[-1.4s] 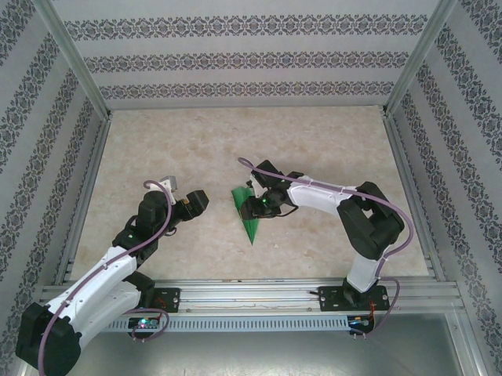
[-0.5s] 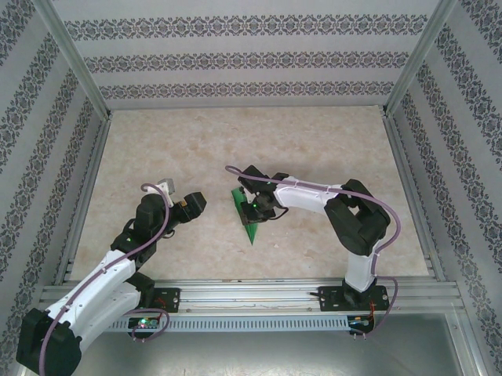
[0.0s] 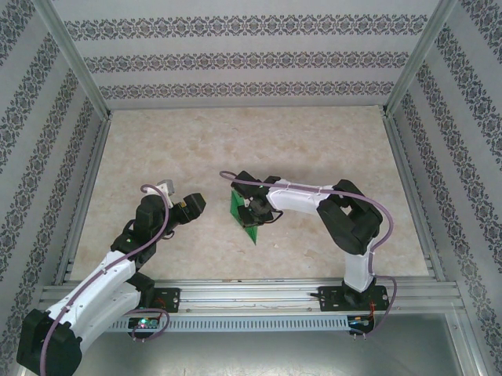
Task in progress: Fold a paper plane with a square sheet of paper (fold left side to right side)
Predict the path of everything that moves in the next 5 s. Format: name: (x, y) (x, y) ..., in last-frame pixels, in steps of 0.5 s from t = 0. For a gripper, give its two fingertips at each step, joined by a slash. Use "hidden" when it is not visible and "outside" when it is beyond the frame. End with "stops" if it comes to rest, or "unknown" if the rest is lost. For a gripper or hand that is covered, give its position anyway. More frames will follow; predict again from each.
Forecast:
green paper plane: (246, 212) (251, 194) (257, 176) (261, 162) stops
robot's left gripper: (185, 204)/(202, 197) (184, 204)/(202, 197) (185, 205)/(204, 199) (191, 208)/(211, 206) stops
robot's right gripper: (247, 225)/(250, 224) (251, 217)/(251, 217) (263, 178)/(263, 178) (262, 172)/(262, 172) (262, 174)/(262, 174) (260, 175)/(264, 175) (259, 176)/(267, 176) (260, 176)/(267, 177) (260, 176)/(267, 177) (259, 172)/(268, 173) (258, 170)/(268, 171)

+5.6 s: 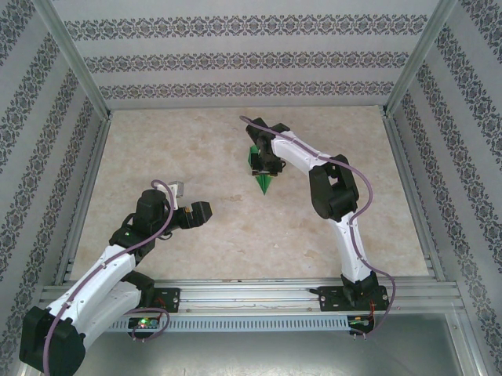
robot's left gripper: (190, 209)/(210, 207) (189, 211)/(210, 209) (189, 210)/(210, 208) (189, 210)/(210, 208) (188, 208)/(210, 206) (186, 204)/(208, 202) (180, 199)/(203, 195) (173, 188)/(198, 185) (164, 183)/(190, 181) stops
robot's right gripper: (259, 175)/(268, 175) (257, 176)/(265, 177) (257, 177)/(264, 177) (256, 177)/(263, 178) (256, 177)/(264, 178) (259, 166)/(275, 166) (274, 170)/(302, 164) (309, 177)/(341, 174) (332, 181)/(363, 183) (328, 183)/(356, 185) (322, 176)/(349, 175)

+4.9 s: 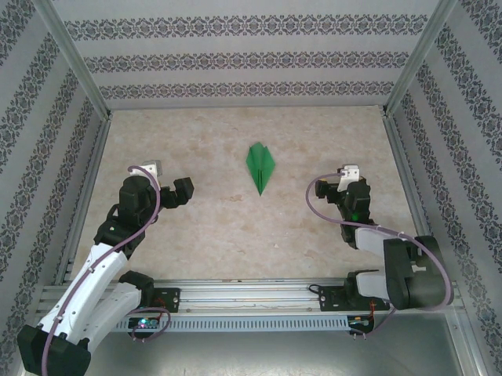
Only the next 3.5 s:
robot's left gripper: (161, 183)/(188, 180) (154, 183)/(182, 179) (136, 182)/(166, 178) (146, 182)/(174, 182) (153, 180)/(180, 182) (154, 182)/(181, 185) (150, 167)/(176, 168) (151, 171)/(177, 173)
robot's right gripper: (323, 177)/(350, 177) (324, 171)/(351, 171) stops

